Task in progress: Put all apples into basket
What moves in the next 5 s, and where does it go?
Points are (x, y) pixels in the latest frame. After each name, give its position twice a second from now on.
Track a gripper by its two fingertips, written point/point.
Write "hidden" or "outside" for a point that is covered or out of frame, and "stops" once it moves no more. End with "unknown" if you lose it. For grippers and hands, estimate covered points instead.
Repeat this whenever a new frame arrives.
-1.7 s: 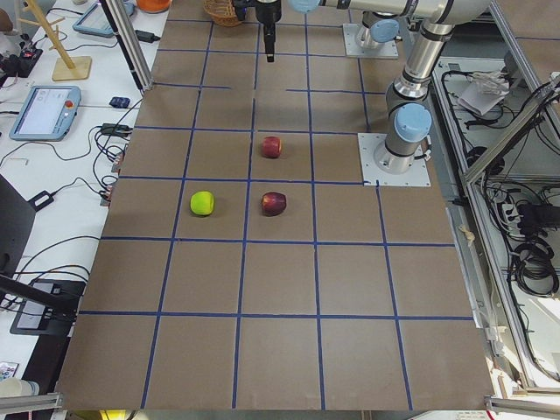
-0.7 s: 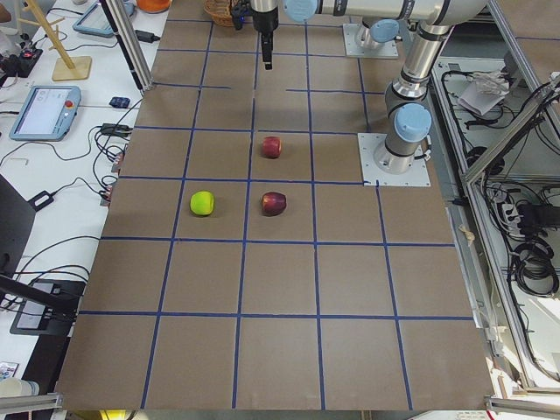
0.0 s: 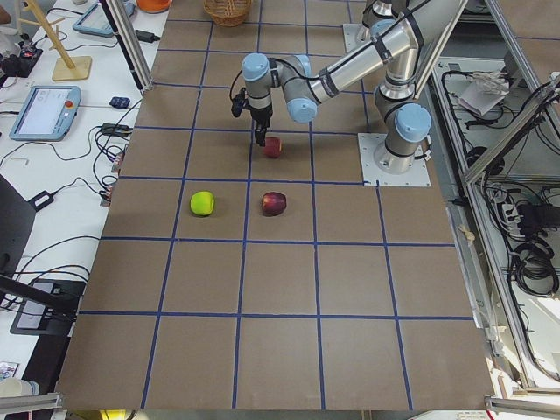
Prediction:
red apple: (271, 147) (270, 143) (269, 139) (265, 108) (261, 76) stops
robot's left gripper: (262, 144)/(267, 126) (269, 158)/(274, 140) (271, 155)/(272, 141) (264, 115)/(259, 103) (266, 84)/(260, 72) (258, 84)/(252, 69) (247, 87)/(241, 70) (244, 111)/(246, 94) (252, 163)/(259, 144) (269, 208)/(275, 187) (270, 212)/(276, 192)
robot's right gripper: outside outside outside outside outside outside (258, 2)/outside (249, 26)/(250, 14) (250, 64)/(250, 51) (256, 75)/(255, 62) (256, 80)/(256, 67)

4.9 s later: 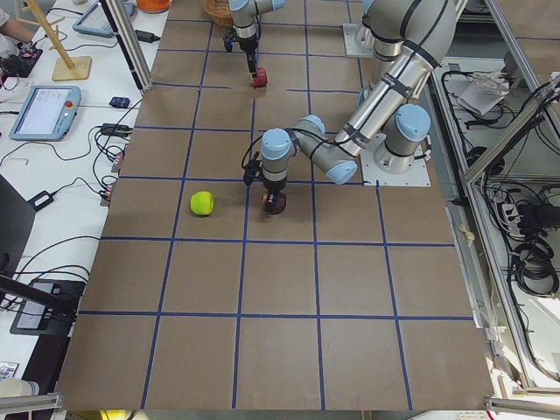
dark red apple: (274, 203) (268, 177) (262, 151) (257, 127) (259, 110) (262, 94) (263, 81) (263, 81) hidden hidden (263, 81)
robot's left gripper: (272, 211)/(277, 190) (267, 213)/(271, 196) (255, 187)/(258, 170) (256, 133)/(253, 118) (266, 88)/(257, 75) (268, 85)/(260, 73) (262, 83)/(252, 67) (246, 82)/(237, 66) (224, 123)/(224, 103) (208, 182)/(217, 162) (200, 207)/(211, 187)
robot's right gripper: (256, 79)/(256, 66) (260, 82)/(259, 69) (261, 86)/(260, 76) (252, 72)/(252, 62) (239, 30)/(242, 21) (241, 2)/outside outside outside outside (231, 2)/outside (240, 32)/(242, 20)

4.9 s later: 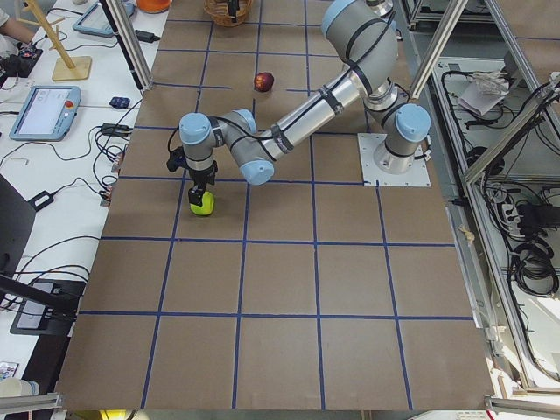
dark red apple: (263, 81) (263, 81) (263, 81) (263, 81) (263, 81) (255, 65) (244, 42) hidden hidden hidden hidden
green apple: (202, 203) (208, 196) (214, 188) (223, 176) (246, 132) (256, 104) (261, 85) (259, 83) stops
robot's left gripper: (200, 204)/(212, 184) (201, 212)/(212, 192) (199, 211)/(208, 194) (224, 188)/(229, 169) (250, 142)/(249, 126) (263, 108)/(257, 93) (268, 93)/(260, 79) (266, 86)/(257, 74) (263, 90)/(254, 77) (260, 78)/(251, 62) (268, 64)/(264, 48)
robot's right gripper: (236, 24)/(238, 12) (254, 54)/(253, 41) (268, 67)/(261, 56) (272, 82)/(264, 71) (269, 91)/(260, 81) (263, 93)/(256, 83) (247, 60)/(243, 51) (231, 14)/(231, 5) (236, 3)/outside (235, 6)/outside (231, 0)/outside

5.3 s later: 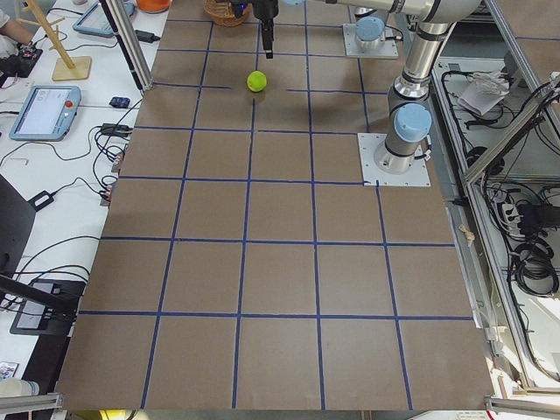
green apple: (256, 81) (256, 81) (256, 81) (256, 81) (256, 81) (255, 80) (247, 63) (239, 46) (233, 33) (229, 22) (226, 11)
robot's left gripper: (270, 59)/(270, 43) (268, 60)/(268, 45) (267, 63)/(265, 47) (265, 68)/(263, 52) stops
robot's right gripper: outside (238, 23)/(234, 12) (255, 52)/(246, 41) (264, 68)/(254, 59) (264, 78)/(254, 69) (262, 85)/(252, 77) (262, 88)/(252, 79) (252, 70)/(244, 62) (228, 19)/(226, 11) (228, 4)/outside (227, 6)/outside

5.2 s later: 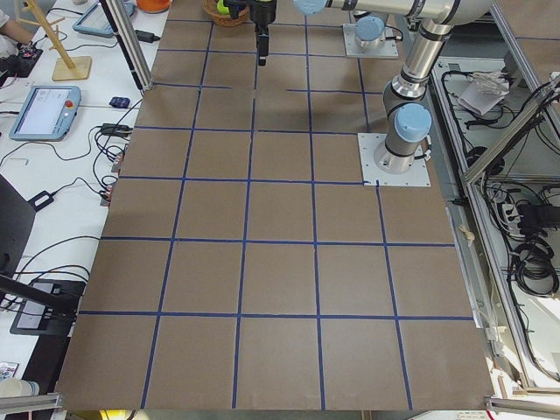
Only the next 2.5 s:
robot's right gripper: (227, 6)/outside outside outside outside outside outside

